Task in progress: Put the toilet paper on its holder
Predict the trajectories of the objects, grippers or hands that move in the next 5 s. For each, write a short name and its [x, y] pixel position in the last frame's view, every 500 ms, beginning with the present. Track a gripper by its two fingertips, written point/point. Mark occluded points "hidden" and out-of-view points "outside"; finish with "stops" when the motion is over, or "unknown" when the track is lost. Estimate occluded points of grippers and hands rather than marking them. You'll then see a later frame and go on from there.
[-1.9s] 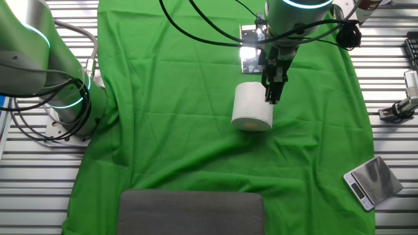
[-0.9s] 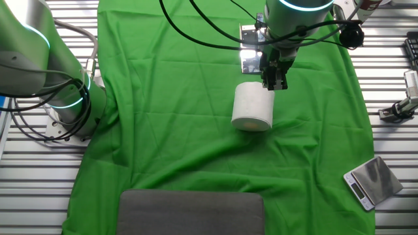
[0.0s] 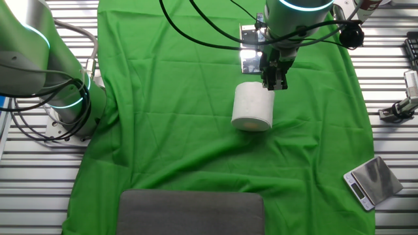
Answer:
gripper: [266, 85]/[266, 85] [266, 85]/[266, 85] [266, 85]/[266, 85] [266, 85]/[266, 85] [266, 85]/[266, 85] [266, 86]/[266, 86] [270, 92]/[270, 92] [278, 98]/[280, 98] [279, 97]/[286, 98] [273, 96]/[289, 98] [266, 94]/[293, 99]

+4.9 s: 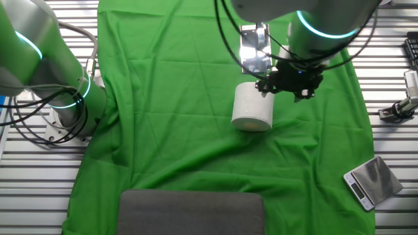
white toilet paper roll: [253, 106] [253, 106] [253, 106] [253, 106] [253, 106] [253, 106] [252, 106] [253, 106] [255, 105] [259, 98] [262, 91]
gripper: [268, 95]/[291, 99] [255, 92]/[290, 100] [249, 93]/[283, 100] [245, 95]/[280, 100] [241, 104]/[276, 108] [240, 105]/[274, 109] [238, 106]/[272, 110] [239, 106]/[270, 110] [243, 105]/[271, 110] [246, 99]/[273, 105] [251, 83]/[278, 91]

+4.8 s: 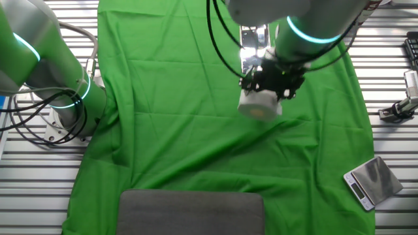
white toilet paper roll: [261, 93] [263, 88] [266, 82] [267, 79] [268, 80] [269, 79] [270, 74] [269, 64] [266, 59] [262, 56] [261, 49]
gripper: [248, 93]/[276, 100] [253, 78]/[281, 86] [255, 77]/[283, 84] [255, 78]/[283, 84] [255, 82]/[283, 84] [256, 91]/[283, 89] [259, 79]/[285, 80] [259, 65]/[285, 69] [254, 62]/[280, 66] [250, 57]/[275, 61] [249, 50]/[275, 54]

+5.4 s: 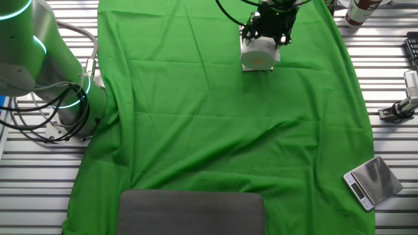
white toilet paper roll: [261, 44] [260, 40] [260, 40] [260, 40] [260, 40] [260, 39] [260, 37] [260, 32] [260, 28] stops
gripper: [248, 43]/[274, 47] [248, 40]/[274, 43] [248, 42]/[273, 41] [248, 43]/[273, 40] [248, 42]/[273, 40] [247, 41]/[273, 39] [247, 37]/[273, 36] [247, 30]/[272, 30] [247, 25]/[272, 25] stops

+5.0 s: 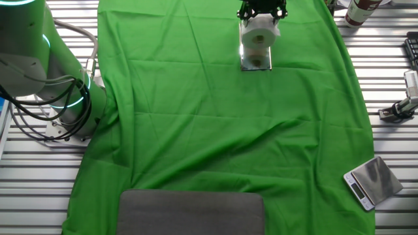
gripper: [247, 25]/[272, 24] [247, 25]/[272, 24] [247, 26]/[271, 24] [247, 26]/[271, 25] [246, 26]/[271, 25] [244, 26]/[275, 24] [244, 25]/[275, 23] [244, 23]/[276, 21] [245, 29]/[277, 26] [246, 43]/[273, 39] [244, 59]/[271, 55]

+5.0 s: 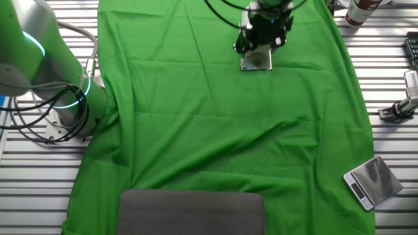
gripper: [244, 56]/[271, 52] [246, 69]/[273, 64] [246, 68]/[273, 65] [253, 68]/[266, 68] [259, 68]/[259, 68] [269, 81]/[275, 81] [280, 100]/[294, 99] [290, 111]/[304, 110] stops

